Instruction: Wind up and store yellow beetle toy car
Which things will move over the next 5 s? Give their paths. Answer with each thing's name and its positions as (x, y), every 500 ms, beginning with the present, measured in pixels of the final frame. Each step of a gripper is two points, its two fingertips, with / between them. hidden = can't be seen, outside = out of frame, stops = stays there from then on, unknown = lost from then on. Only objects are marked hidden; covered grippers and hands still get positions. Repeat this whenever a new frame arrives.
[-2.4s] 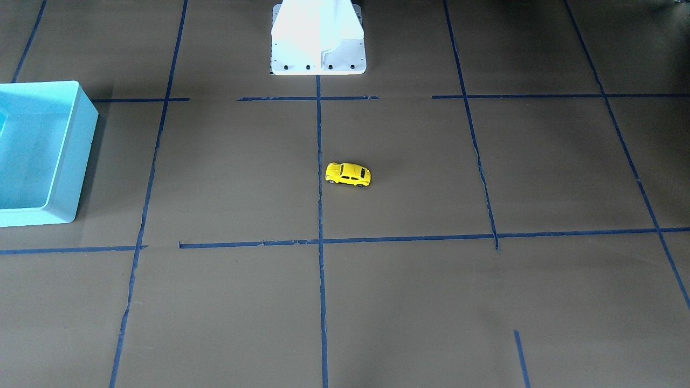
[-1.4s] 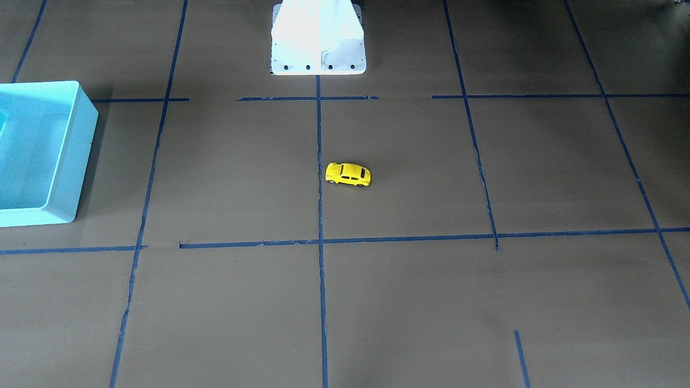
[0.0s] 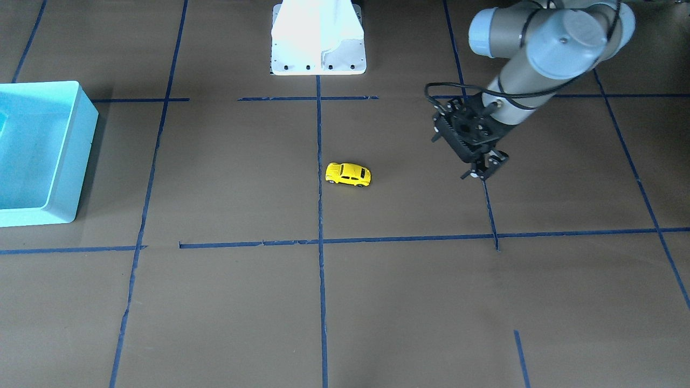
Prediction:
robot's left gripper: (467, 176)/(440, 142) (381, 141)/(362, 106) (348, 137)/(338, 100) (324, 153)/(328, 119) (328, 170)/(333, 138) (329, 184)/(335, 153) (328, 183)/(335, 153) (331, 185)/(338, 156) (334, 188)/(340, 160) (336, 184)/(339, 167) (332, 181)/(334, 164)

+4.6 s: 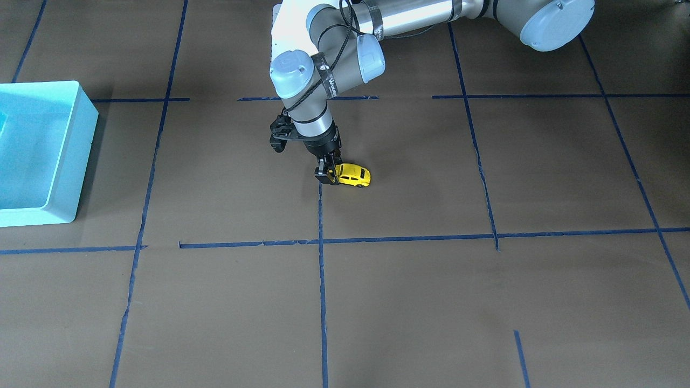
yellow beetle toy car: (348, 175) (340, 171) (332, 171) (326, 172) (320, 173) (318, 174) (319, 175) (322, 176) (325, 177) (330, 175) (336, 174)
robot's left gripper: (336, 183)/(339, 167) (329, 180)/(331, 164) (314, 181)/(314, 164) (308, 182)/(308, 164) (307, 183)/(307, 165) (307, 183)/(307, 166) (308, 183)/(308, 166) (311, 184)/(311, 167) (314, 186)/(315, 169) (320, 185)/(320, 168) (324, 184)/(324, 167)

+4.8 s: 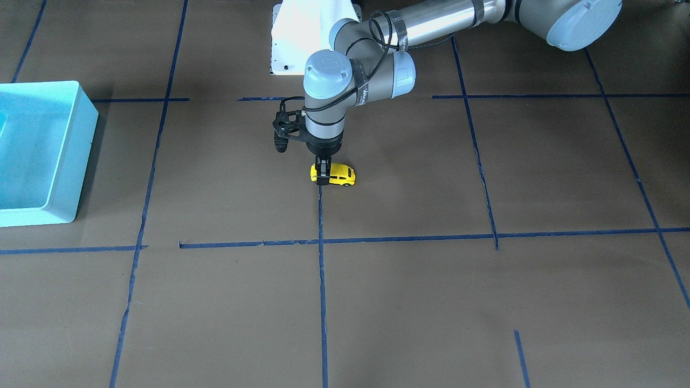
yellow beetle toy car: (333, 175) (339, 173) (345, 173) (350, 174) (355, 175) (361, 176) (370, 175) (377, 175) (383, 175) (382, 174) (317, 173)
robot's left gripper: (322, 184)/(322, 167) (327, 183)/(327, 166) (334, 183)/(334, 166) (339, 183)/(339, 167) (343, 185)/(343, 169) (349, 185)/(349, 169) (359, 184)/(358, 168) (369, 185)/(368, 168) (377, 185)/(376, 168) (377, 184)/(376, 167) (377, 184)/(376, 158)

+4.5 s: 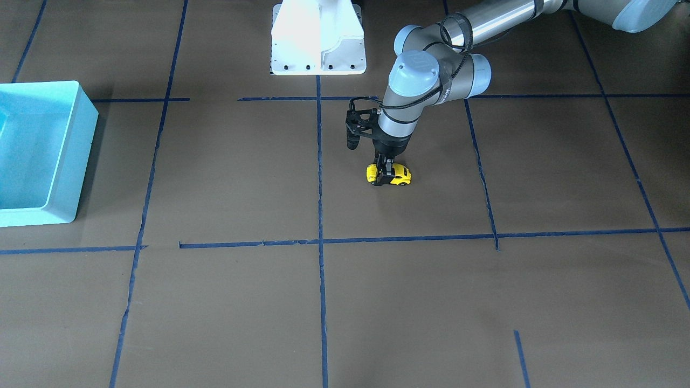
yellow beetle toy car: (388, 175) (323, 173) (257, 171) (192, 169) (171, 169) (153, 169) (139, 169) stops
robot's left gripper: (378, 184)/(376, 168) (377, 184)/(375, 159) (378, 186)/(376, 156) (379, 186)/(377, 156) (409, 193)/(402, 161) (488, 193)/(471, 159) (599, 183)/(566, 153) outside/(646, 143) outside/(676, 125) outside outside
robot's right gripper: outside outside outside outside outside outside outside outside (12, 139)/outside (98, 138)/(64, 167) (137, 135)/(119, 165)

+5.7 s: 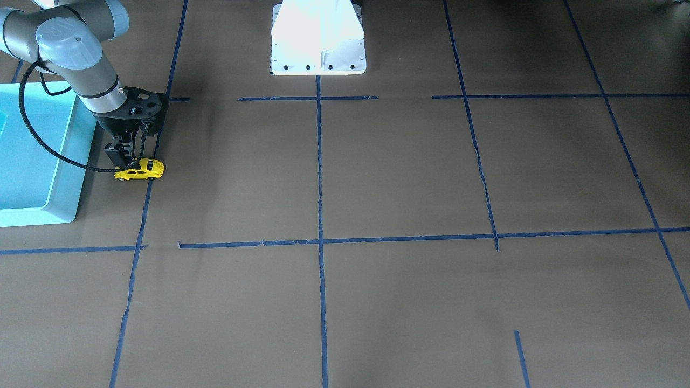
yellow beetle toy car: (139, 169) (139, 169) (139, 169) (139, 169) (139, 169) (123, 162) (84, 146) (32, 130) (23, 141) (14, 151) (18, 156)
robot's right gripper: (149, 140)/(137, 171) (146, 144)/(134, 174) (140, 149)/(129, 180) (142, 153)/(132, 184) (143, 160)/(135, 185) (137, 163)/(131, 179) (82, 142)/(73, 158) (33, 126)/(25, 143) (18, 134)/(12, 150) (16, 149)/(10, 165) (19, 150)/(11, 168)

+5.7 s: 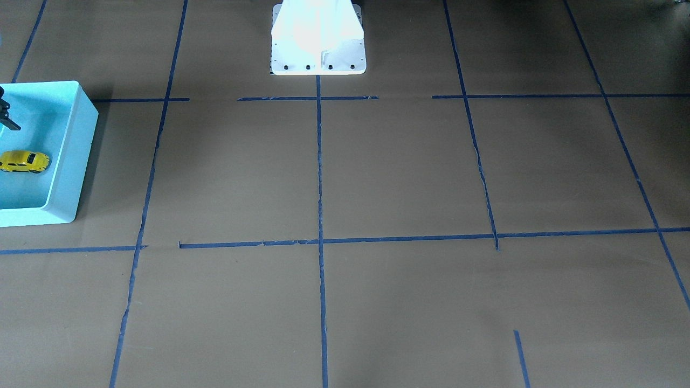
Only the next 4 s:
robot's left gripper: outside outside outside outside outside stops
robot's right gripper: (14, 135)/outside outside outside outside outside outside outside outside outside

